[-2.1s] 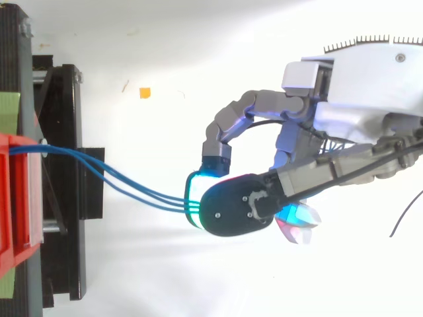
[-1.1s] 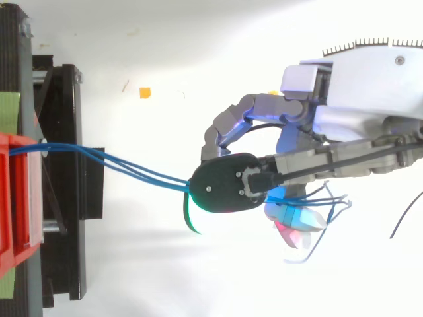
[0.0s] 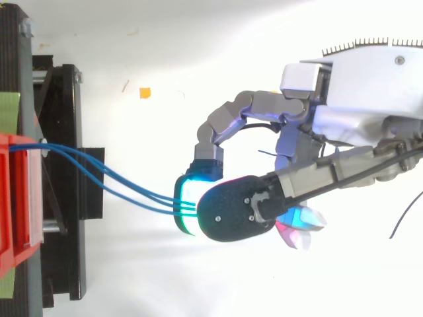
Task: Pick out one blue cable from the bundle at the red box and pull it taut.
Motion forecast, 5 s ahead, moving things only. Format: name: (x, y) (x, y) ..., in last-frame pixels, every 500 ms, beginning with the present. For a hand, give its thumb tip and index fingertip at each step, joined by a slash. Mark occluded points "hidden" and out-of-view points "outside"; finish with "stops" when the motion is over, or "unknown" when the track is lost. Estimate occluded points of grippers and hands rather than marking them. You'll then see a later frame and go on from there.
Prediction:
blue cable bundle: (177, 207) (176, 217) (176, 210) (176, 215) (175, 217) (174, 218) (171, 223) (171, 231) (171, 236) (173, 236) (174, 232)
five-fingered robot hand: (201, 217)/(192, 231) (202, 227)/(191, 237) (202, 219)/(196, 235) (201, 226)/(198, 239) (199, 229)/(198, 244) (197, 232)/(198, 250) (195, 237)/(193, 254) (198, 246)/(189, 255) (203, 249)/(193, 255) (206, 247)/(200, 255) (208, 245)/(208, 258)

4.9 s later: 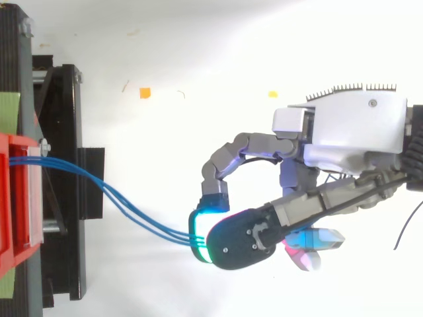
blue cable bundle: (174, 236) (174, 219) (169, 199) (168, 187) (165, 179) (160, 174) (160, 170) (164, 165) (174, 159) (179, 148) (184, 143)
five-fingered robot hand: (210, 249)/(209, 259) (202, 228)/(204, 252) (174, 201)/(172, 231) (174, 186)/(172, 215) (166, 178)/(161, 204) (153, 172)/(148, 200) (153, 168)/(150, 196) (174, 159)/(171, 186) (211, 147)/(208, 174) (229, 135)/(222, 154) (243, 137)/(227, 144)

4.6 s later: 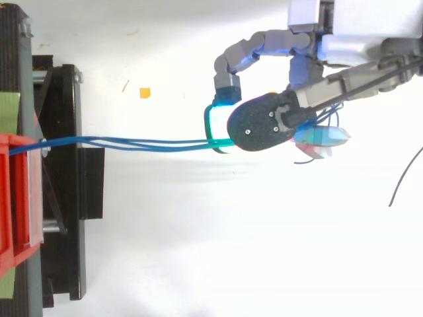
blue cable bundle: (180, 146) (185, 143) (187, 141) (185, 153) (183, 171) (181, 177) (180, 183) (178, 186) (178, 183) stops
five-fingered robot hand: (231, 133)/(224, 149) (246, 138)/(228, 143) (244, 149)/(218, 147) (222, 171)/(196, 168) (214, 192)/(191, 184) (215, 205)/(191, 192) (216, 217)/(191, 200) (220, 230)/(192, 205) (230, 245)/(194, 205) (236, 253)/(194, 204) (228, 238)/(193, 203)

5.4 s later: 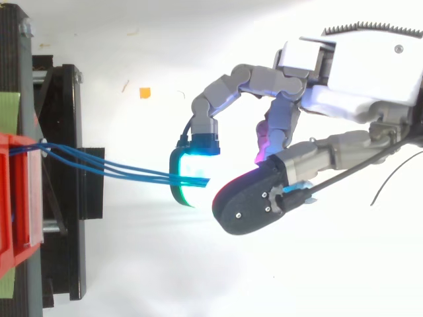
blue cable bundle: (180, 180) (181, 178) (180, 180) (178, 183) (178, 179) (178, 178) (178, 179) (178, 183) (178, 189) (178, 190) (178, 170)
five-fingered robot hand: (216, 215)/(193, 203) (215, 221)/(194, 200) (221, 226)/(192, 202) (235, 252)/(189, 203) (230, 244)/(186, 201) (222, 223)/(186, 201) (217, 219)/(188, 201) (217, 223)/(190, 202) (227, 240)/(193, 203) (234, 251)/(193, 204) (227, 241)/(192, 205)

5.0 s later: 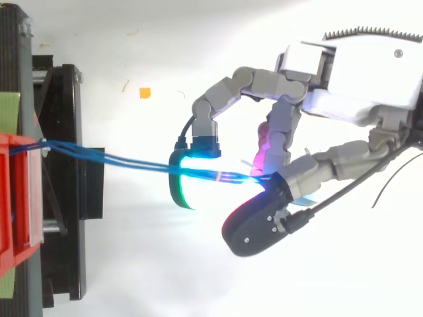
blue cable bundle: (178, 170) (178, 168) (178, 170) (178, 173) (178, 177) (178, 179) (177, 184) stops
five-fingered robot hand: (227, 241)/(192, 205) (225, 232)/(192, 205) (216, 208)/(192, 205) (213, 209)/(192, 205) (218, 215)/(193, 205) (219, 220)/(192, 205) (227, 237)/(190, 205) (238, 254)/(189, 205) (231, 238)/(188, 204) (222, 219)/(187, 202) (223, 228)/(188, 202)

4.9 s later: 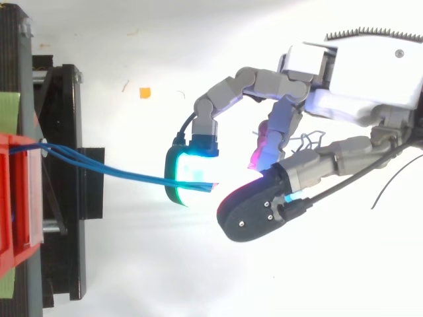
five-fingered robot hand: (220, 223)/(187, 202) (237, 251)/(193, 203) (228, 233)/(189, 201) (219, 217)/(186, 199) (215, 218)/(186, 199) (224, 232)/(186, 202) (216, 215)/(189, 204) (213, 213)/(192, 202) (218, 221)/(192, 203) (230, 241)/(192, 206) (234, 246)/(190, 207)

